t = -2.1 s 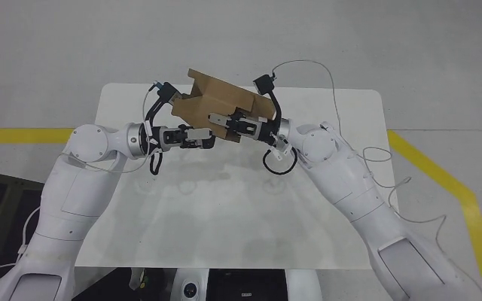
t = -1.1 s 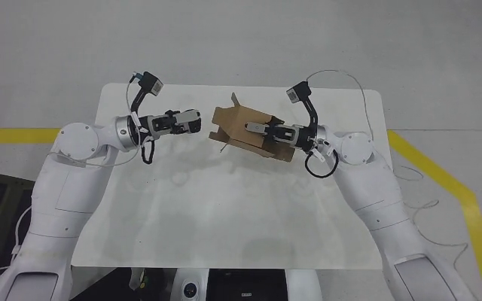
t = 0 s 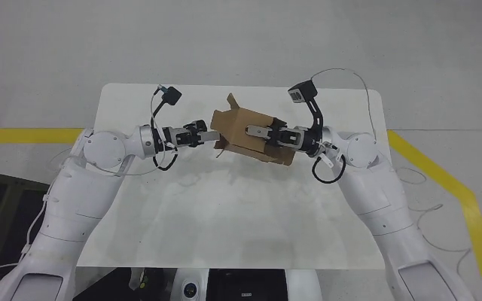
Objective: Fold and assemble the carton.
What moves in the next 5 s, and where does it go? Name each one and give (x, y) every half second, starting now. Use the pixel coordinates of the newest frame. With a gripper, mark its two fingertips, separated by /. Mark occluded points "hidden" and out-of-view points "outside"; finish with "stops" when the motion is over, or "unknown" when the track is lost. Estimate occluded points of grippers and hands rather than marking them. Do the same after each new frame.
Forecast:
brown cardboard carton: (250, 133) (242, 140) (239, 138) (245, 126) (252, 117) (244, 130) (240, 134) (239, 135) (237, 139) (234, 145) (235, 139)
robot's left gripper: (206, 129)/(220, 135) (207, 129)/(219, 132) (208, 129)/(221, 132) (206, 126)/(218, 129) (209, 131)/(222, 137) (205, 126)/(218, 131) (209, 130)/(221, 137) (210, 133)/(222, 140) (197, 117)/(208, 116) (201, 120)/(212, 118) (204, 123)/(215, 124)
robot's right gripper: (246, 129)/(246, 129) (236, 140)/(236, 140) (231, 143)/(231, 143) (245, 121)/(244, 120) (248, 114)/(248, 114) (237, 130)/(237, 130) (234, 135)/(234, 134) (232, 135)/(232, 135) (233, 146)/(233, 146) (227, 146)/(227, 146) (228, 139)/(228, 139)

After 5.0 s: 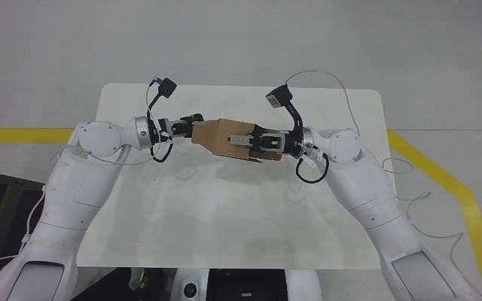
brown cardboard carton: (235, 139) (242, 133) (248, 130) (250, 135) (247, 135) (245, 137) (244, 139) (242, 141) (240, 143) (240, 144) (252, 151)
robot's left gripper: (204, 123)/(215, 124) (204, 124)/(215, 126) (198, 118)/(209, 117) (203, 120)/(215, 125) (196, 116)/(213, 119) (200, 119)/(214, 122) (205, 126)/(215, 131) (210, 131)/(215, 139) (213, 133)/(218, 142) (206, 126)/(212, 135) (198, 113)/(209, 134)
robot's right gripper: (228, 139)/(228, 139) (225, 142)/(225, 142) (246, 127)/(246, 127) (239, 135)/(239, 135) (239, 133)/(239, 133) (235, 135)/(235, 135) (233, 135)/(233, 135) (229, 139)/(229, 139) (226, 143)/(226, 143) (230, 139)/(229, 139) (234, 147)/(234, 147)

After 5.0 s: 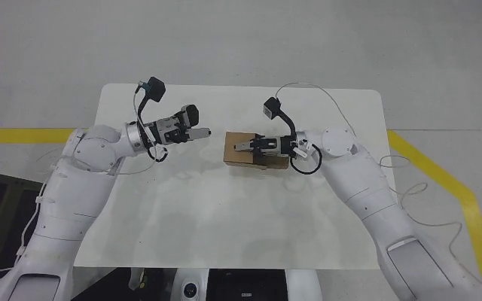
robot's left gripper: (198, 113)/(209, 134) (203, 123)/(217, 161) (213, 125)/(224, 170) (226, 129)/(233, 174) (227, 129)/(233, 174) (229, 131)/(237, 176) (232, 128)/(239, 172) stops
robot's right gripper: (234, 147)/(234, 147) (232, 147)/(236, 150) (238, 143)/(244, 149) (235, 146)/(240, 151) (239, 142)/(247, 151) (239, 144)/(247, 154) (235, 145)/(243, 154) (250, 141)/(257, 150) (264, 152)/(275, 156) (269, 168)/(269, 168) (264, 166)/(264, 166)

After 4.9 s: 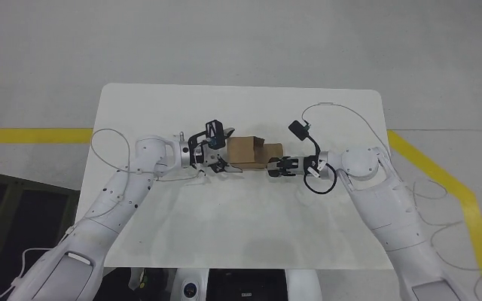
robot's right gripper: (266, 167)/(266, 167) (255, 161)/(255, 161) (246, 159)/(246, 160) (251, 156)/(251, 157) (265, 152)/(265, 152) (263, 149)/(263, 149) (255, 158)/(255, 158) (247, 162)/(248, 162) (244, 162)/(245, 162) (261, 148)/(261, 149) (273, 160)/(273, 160)

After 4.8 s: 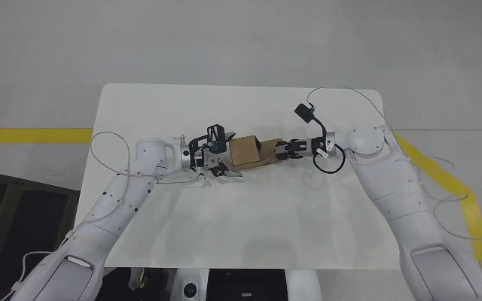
robot's right gripper: (274, 151)/(274, 151) (265, 163)/(266, 163) (259, 156)/(259, 156) (258, 154)/(258, 154) (250, 159)/(251, 159) (246, 161)/(246, 161) (254, 156)/(254, 156) (277, 149)/(281, 150) (282, 158)/(290, 160) (276, 157)/(283, 159) (270, 158)/(276, 160)

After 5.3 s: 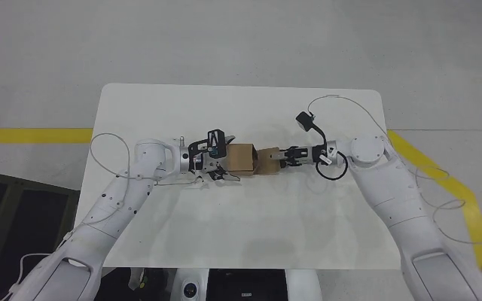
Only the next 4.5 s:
brown cardboard carton: (251, 160) (246, 161) (243, 161) stops
robot's right gripper: (270, 156)/(274, 159) (265, 158)/(269, 161) (258, 156)/(260, 159) (256, 156)/(258, 158) (256, 157)/(259, 159) (254, 156)/(255, 158) (255, 156)/(256, 158) (257, 158)/(259, 160) (255, 161)/(257, 162) (252, 161)/(254, 162)

